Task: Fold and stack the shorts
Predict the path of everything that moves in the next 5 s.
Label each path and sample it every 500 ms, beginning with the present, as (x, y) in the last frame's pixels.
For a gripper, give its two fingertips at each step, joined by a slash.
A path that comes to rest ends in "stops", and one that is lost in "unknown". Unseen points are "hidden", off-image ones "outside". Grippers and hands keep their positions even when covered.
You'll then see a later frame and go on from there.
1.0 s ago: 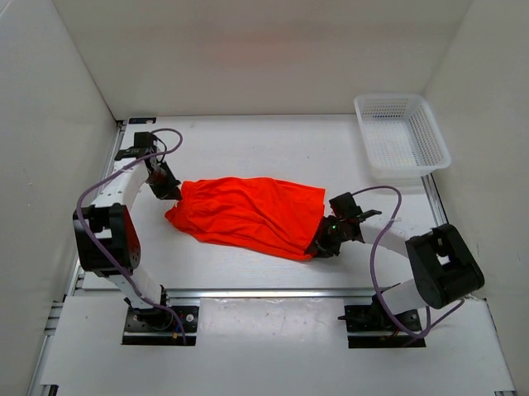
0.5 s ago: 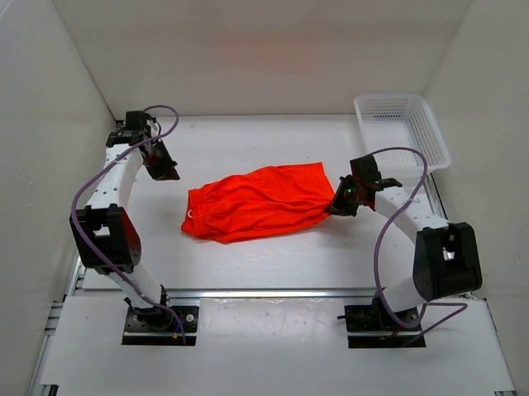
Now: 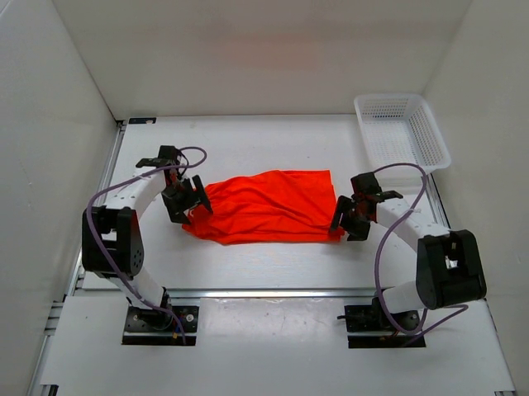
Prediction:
orange shorts: (268, 207) (268, 207) (268, 207) (266, 207) (264, 207) (264, 207) (264, 208) (264, 211) (265, 211) (266, 211) (246, 208)
robot's left gripper: (191, 223)/(211, 211) (208, 205)/(208, 205) (203, 177)/(203, 177) (190, 214)/(190, 214) (189, 212)/(189, 212) (188, 195)/(188, 195) (185, 218)/(185, 218) (179, 199)/(181, 198) (175, 227)/(197, 213) (191, 223)/(192, 222) (179, 192)/(182, 190)
robot's right gripper: (330, 231)/(347, 238) (328, 229)/(335, 231) (334, 202)/(334, 202) (324, 224)/(337, 230) (313, 221)/(322, 227) (319, 207)/(319, 207) (327, 236)/(327, 236) (324, 217)/(334, 223) stops

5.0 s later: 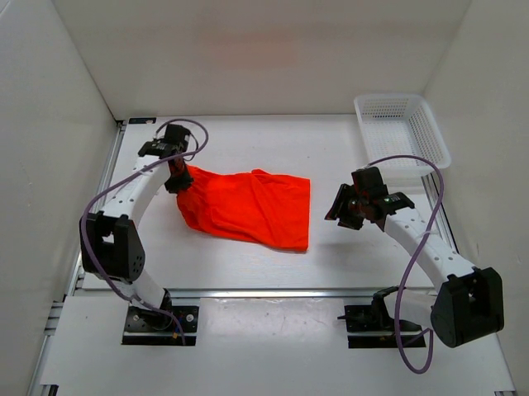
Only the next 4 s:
orange shorts: (246, 208) (269, 210) (277, 215) (292, 219) (293, 215) (293, 215) (300, 215) (306, 219) (301, 219)
robot's left gripper: (179, 192)/(182, 190) (245, 179)/(249, 179) (275, 192)/(278, 192) (287, 192)/(314, 195) (235, 177)/(258, 174) (240, 188)/(262, 186) (243, 192)/(263, 190) (264, 205)/(277, 205) (280, 225)/(284, 225)
robot's right gripper: (327, 217)/(338, 222) (333, 216)/(343, 222) (344, 226)/(352, 232) (341, 229)/(348, 234) (328, 211)/(350, 223) (311, 209)/(319, 211) (327, 204)/(327, 204) (329, 216)/(352, 225) (335, 227)/(336, 227)

